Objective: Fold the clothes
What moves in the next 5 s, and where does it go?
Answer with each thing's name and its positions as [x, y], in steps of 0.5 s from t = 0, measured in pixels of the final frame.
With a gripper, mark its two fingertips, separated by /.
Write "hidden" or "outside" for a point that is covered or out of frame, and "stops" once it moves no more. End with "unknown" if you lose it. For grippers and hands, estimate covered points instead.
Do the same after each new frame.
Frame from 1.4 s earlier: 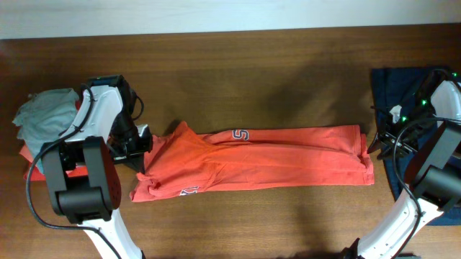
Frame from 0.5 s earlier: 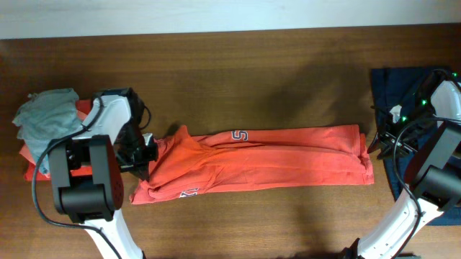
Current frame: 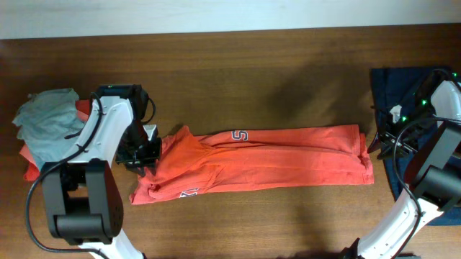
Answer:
robot's left gripper: [145, 176]/[155, 175] [131, 143]/[148, 140] [135, 147]/[150, 144] [144, 145]/[151, 144] [159, 145]/[159, 145] [198, 148]/[198, 148] [213, 162]/[216, 165] [184, 139]/[192, 140] [179, 140]/[191, 140] [202, 142]/[202, 142] [227, 142]/[236, 150]

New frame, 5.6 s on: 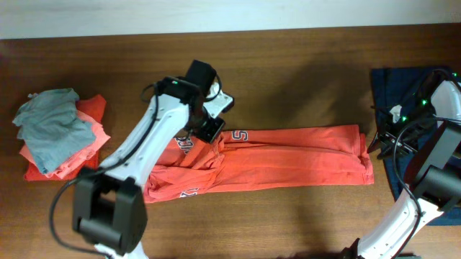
red printed T-shirt: [247, 163] [247, 163] [247, 163] [247, 163] [247, 161] [250, 159] [252, 158] [252, 158] [256, 157] [252, 158] [239, 160]
robot's left gripper: [212, 133]/[215, 135] [221, 145]/[224, 146] [220, 167]/[228, 168] [195, 117]/[213, 123] [171, 121]/[191, 123] [170, 122]/[191, 124] [170, 122]/[190, 125] [169, 123]/[190, 125] [169, 123]/[190, 126] [167, 127]/[188, 129] [167, 129]/[188, 131]
robot's right gripper: [367, 152]/[377, 158] [367, 152]/[377, 158] [367, 153]/[376, 159] [361, 152]/[370, 158] [346, 163]/[361, 173] [347, 155]/[360, 164] [363, 137]/[381, 146] [350, 140]/[374, 149] [357, 150]/[358, 150] [359, 126]/[360, 126] [284, 137]/[284, 137]

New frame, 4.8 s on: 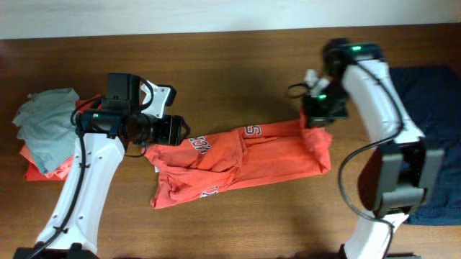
red printed T-shirt: [240, 160] [238, 161] [237, 161] [235, 162] [235, 162] [234, 161] [206, 158] [198, 151] [216, 152] [232, 156] [237, 154]
robot's left gripper: [167, 129]/[188, 131] [167, 130]/[188, 132] [166, 133]/[187, 135] [159, 165]/[186, 163] [155, 178]/[183, 174] [174, 177]/[180, 176] [140, 171]/[141, 170] [139, 141]/[141, 141] [202, 146]/[204, 146] [227, 145]/[229, 146] [261, 164]/[273, 171]
robot's right gripper: [308, 128]/[308, 128] [261, 153]/[266, 151] [260, 150]/[266, 148] [321, 133]/[330, 133] [323, 132]/[332, 133] [323, 134]/[332, 134] stops

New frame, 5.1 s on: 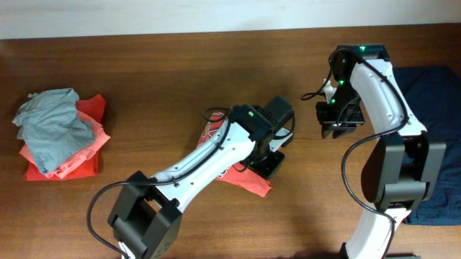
red printed T-shirt: [238, 153] [238, 153] [238, 153] [238, 155] [238, 156] [238, 158] [239, 156] [239, 159] [239, 162] [243, 162] [243, 162]
robot's left gripper: [259, 167]/[271, 174] [206, 116]/[225, 122] [196, 117]/[213, 122] [142, 123]/[160, 118] [138, 127]/[156, 121] [138, 127]/[156, 121] [138, 127]/[156, 121] [138, 127]/[156, 121] [138, 127]/[156, 121] [147, 122]/[164, 117] [195, 94]/[211, 99]
robot's right gripper: [324, 137]/[333, 137] [310, 136]/[318, 136] [303, 138]/[307, 138] [230, 118]/[231, 117] [199, 145]/[202, 144] [199, 148]/[205, 148] [199, 126]/[205, 124] [206, 164]/[212, 162] [213, 178]/[220, 176] [240, 165]/[253, 160] [267, 179]/[282, 177]

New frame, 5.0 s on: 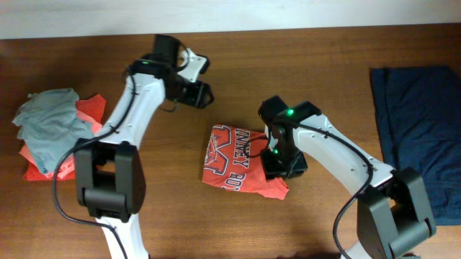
red printed T-shirt: [243, 162] [243, 162] [244, 163] [242, 163] [245, 163] [245, 163] [244, 163] [241, 164] [168, 116] [122, 109] [87, 117]
robot's left gripper: [195, 94]/[211, 99] [216, 103]/[231, 110] [203, 132]/[218, 138] [191, 158]/[199, 161] [192, 136]/[214, 144] [221, 130]/[241, 141] [238, 140]/[248, 146] [246, 148]/[246, 148] [173, 98]/[174, 98] [99, 91]/[100, 91] [57, 96]/[58, 96]
robot's right gripper: [267, 179]/[282, 177] [273, 197]/[288, 195] [276, 192]/[293, 189] [290, 164]/[311, 162] [300, 141]/[324, 137] [303, 141]/[328, 137] [304, 142]/[328, 138] [304, 144]/[329, 140] [330, 137]/[358, 136] [350, 132]/[380, 134] [350, 135]/[380, 136]

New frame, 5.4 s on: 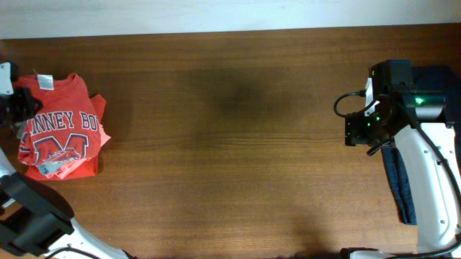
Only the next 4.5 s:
red printed T-shirt: [59, 122] [56, 127] [54, 130] [53, 130] [53, 130] [53, 130] [46, 133] stops
robot's left gripper: [40, 107]/[42, 106] [17, 117]/[20, 115] [9, 123]/[16, 119] [8, 127]/[13, 123] [13, 132]/[17, 128] [11, 101]/[15, 96] [40, 152]/[42, 146] [32, 134]/[37, 124] [84, 99]/[108, 91] [138, 113]/[175, 116]
robot's right gripper: [350, 136]/[380, 137] [348, 137]/[378, 138] [348, 138]/[378, 139] [348, 138]/[378, 139] [348, 138]/[378, 139] [348, 139]/[378, 140] [348, 141]/[378, 142] [345, 142]/[381, 143] [333, 116]/[372, 119] [329, 115]/[368, 114]

